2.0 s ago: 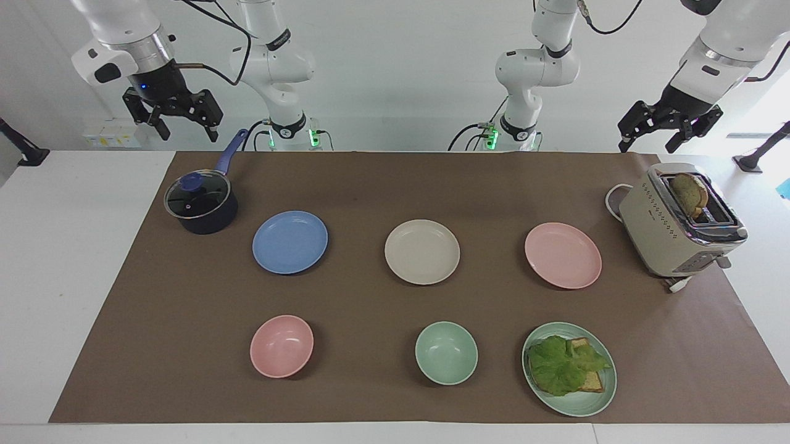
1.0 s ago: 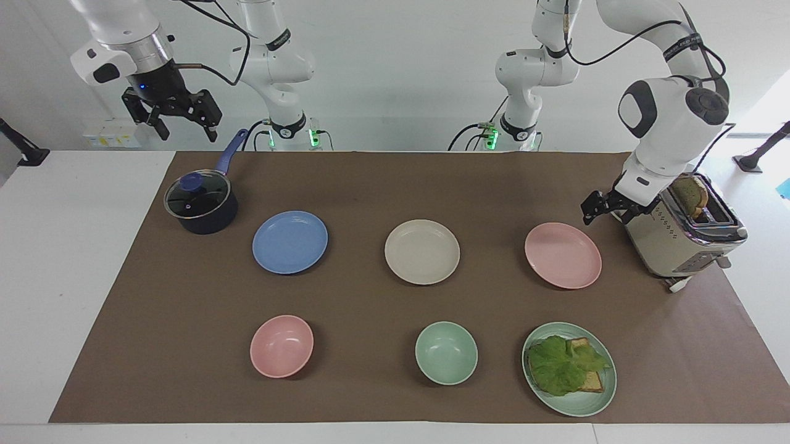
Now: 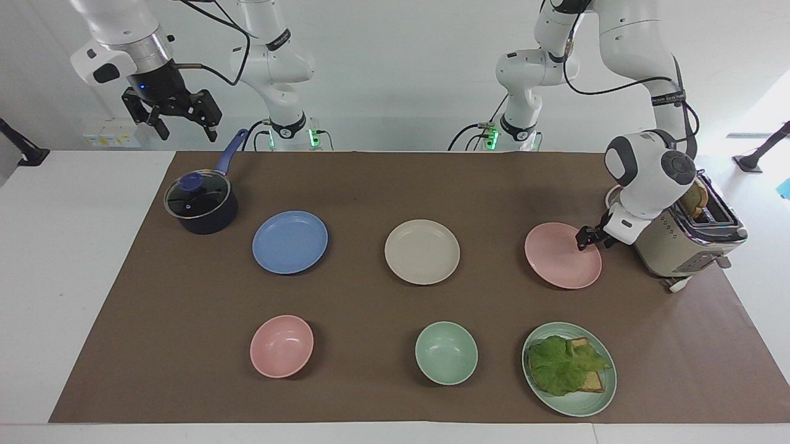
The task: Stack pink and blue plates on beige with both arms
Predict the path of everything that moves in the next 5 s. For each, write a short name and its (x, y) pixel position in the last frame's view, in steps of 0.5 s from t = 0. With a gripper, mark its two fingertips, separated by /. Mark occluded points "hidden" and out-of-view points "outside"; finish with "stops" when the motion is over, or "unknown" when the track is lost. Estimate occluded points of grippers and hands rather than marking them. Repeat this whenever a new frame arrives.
pink plate: (563, 255) (558, 249) (554, 227) (486, 228) (427, 237) (423, 247) stops
robot's left gripper: (582, 248)/(607, 245) (591, 244)/(593, 243) (595, 219)/(597, 219) (523, 221)/(525, 221) (460, 228)/(461, 228) (458, 239)/(460, 239) (451, 237)/(473, 235) (520, 209)/(557, 205) (603, 178)/(642, 176) (612, 151)/(653, 150) (612, 151)/(653, 150)
robot's right gripper: (167, 136)/(212, 138) (167, 136)/(212, 138) (167, 136)/(212, 138) (163, 135)/(208, 138) (162, 135)/(207, 138) (163, 135)/(207, 138) (163, 136)/(207, 138) (168, 147)/(211, 150) (191, 197)/(231, 195) (215, 237)/(251, 231) (232, 258)/(264, 247)

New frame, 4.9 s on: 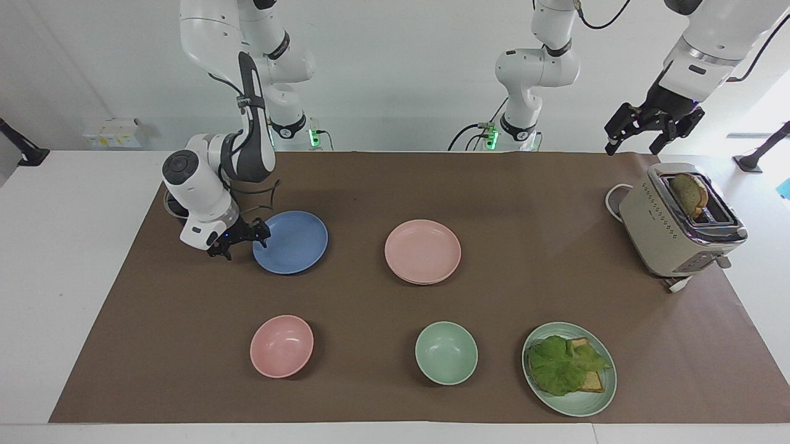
blue plate: (290, 242) (290, 241) (291, 238) (292, 228) (332, 223) (379, 230) (411, 239) (418, 245) stops
robot's right gripper: (230, 257)/(263, 246) (243, 252)/(263, 245) (255, 246)/(258, 245) (251, 234)/(253, 233) (295, 227)/(298, 227) (338, 230)/(340, 229) (372, 235)/(374, 235) (381, 241)/(383, 241) (381, 246)/(390, 245) (348, 253)/(383, 250) (305, 233)/(345, 233)

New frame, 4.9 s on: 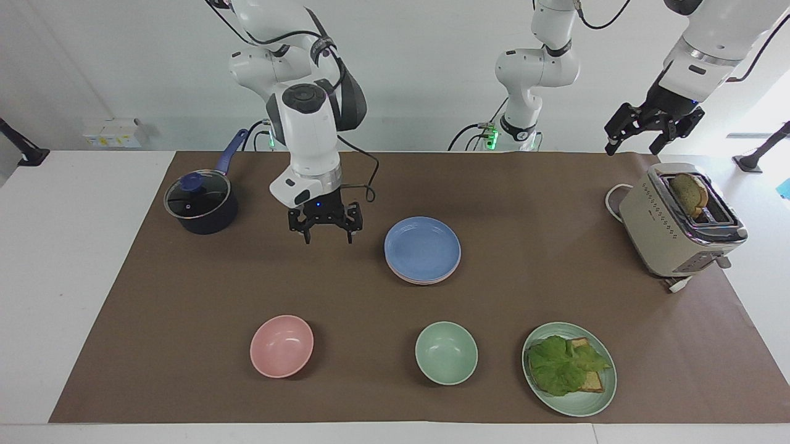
robot's right gripper: (309, 239)/(347, 239) (276, 199)/(319, 201) (232, 167)/(276, 174) (174, 145)/(217, 154) (153, 138)/(196, 145) (167, 140)/(211, 145) (175, 140)/(218, 144) (183, 139)/(227, 142) (182, 139)/(226, 142) (173, 139)/(217, 142) (173, 139)/(217, 142)

